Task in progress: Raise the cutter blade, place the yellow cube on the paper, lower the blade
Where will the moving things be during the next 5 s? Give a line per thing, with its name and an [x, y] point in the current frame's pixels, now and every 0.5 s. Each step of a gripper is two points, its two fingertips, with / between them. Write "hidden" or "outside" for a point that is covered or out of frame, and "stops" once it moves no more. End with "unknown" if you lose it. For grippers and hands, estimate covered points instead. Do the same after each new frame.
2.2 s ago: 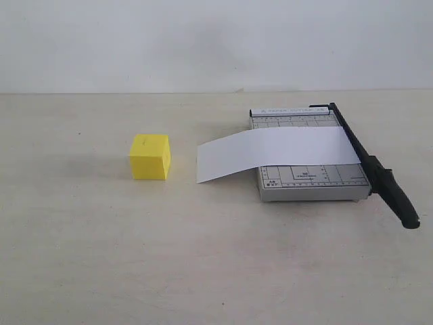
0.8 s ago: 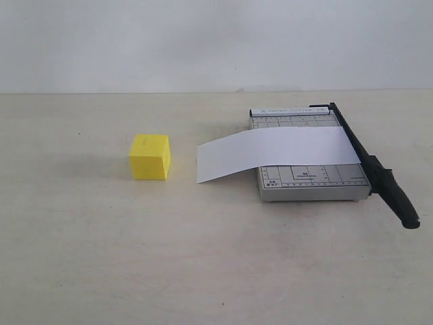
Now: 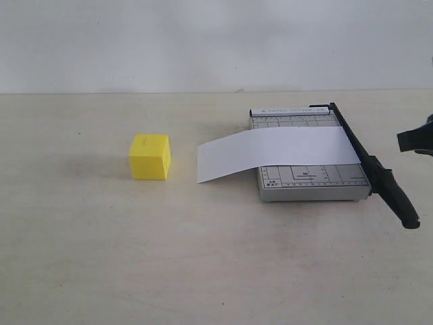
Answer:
black cutter blade arm: [378, 173] [378, 173] [378, 173] [378, 171] [380, 161] [384, 142] [384, 143] [385, 143] [386, 144] [387, 132] [387, 129]
robot's right gripper: outside [405, 160]/outside [395, 178]/[430, 178] [404, 184]/[418, 184] [410, 168]/[426, 168] outside outside [430, 156]/outside outside outside outside

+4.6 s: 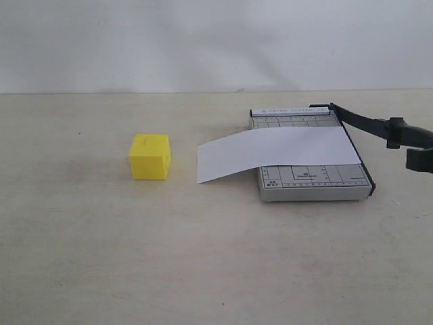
white paper strip: [275, 150] [275, 150] [275, 150] [275, 150] [275, 150] [275, 150] [275, 150] [275, 150] [277, 151] [287, 151] [291, 150]
robot's left gripper: outside outside outside outside outside [60, 114]/[62, 113] [209, 106]/[212, 107] [274, 132]/[276, 132] [288, 150]/[290, 150] [303, 150]/[306, 150] [317, 123]/[319, 124]

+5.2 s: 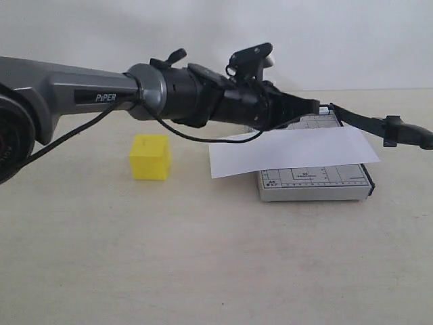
yellow cube: [150, 157] [150, 157] [150, 157] [150, 157] [150, 157] [150, 157] [150, 157] [151, 157] [183, 126] [237, 121] [295, 126]
white paper strip: [291, 150] [304, 150] [307, 150] [310, 150] stops
robot's left gripper: [297, 118]/[300, 118] [303, 151]/[305, 151] [313, 133]/[315, 132] [240, 113]/[242, 113] [107, 105]/[111, 105] [62, 110]/[136, 103] [130, 126]/[184, 131] [137, 146]/[172, 150] [167, 108]/[199, 122] [273, 84]/[300, 100] [306, 106]/[330, 126]

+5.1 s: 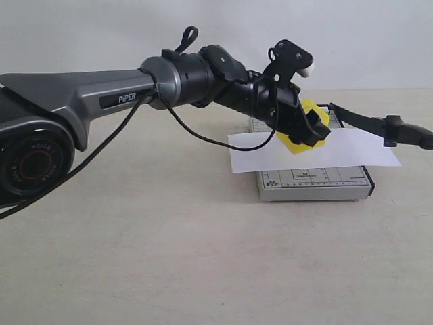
yellow cube: [302, 127] [301, 140] stops
robot's left gripper: [306, 111]/[329, 132] [303, 130]/[323, 152] [297, 125]/[328, 152] [297, 82]/[299, 83] [122, 93]/[124, 92] outside outside outside outside stops
robot's right gripper: outside outside outside outside outside outside outside outside [432, 90]/outside [420, 115]/outside [421, 117]/outside

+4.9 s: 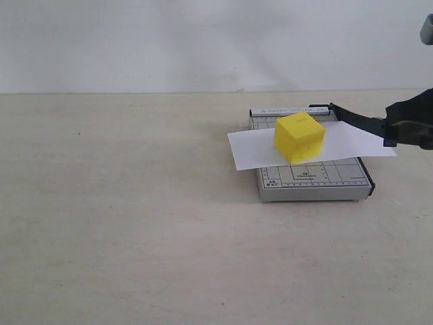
black cutter blade arm: [386, 129] [386, 129] [384, 144] [383, 155] [381, 161] [379, 169] [378, 173] stops
robot's right gripper: [421, 117]/outside [421, 118]/outside [419, 136]/outside [415, 174]/[432, 174] [415, 189]/[432, 190] [409, 205]/[425, 206] [409, 205]/[425, 206] [413, 157]/outside outside outside outside

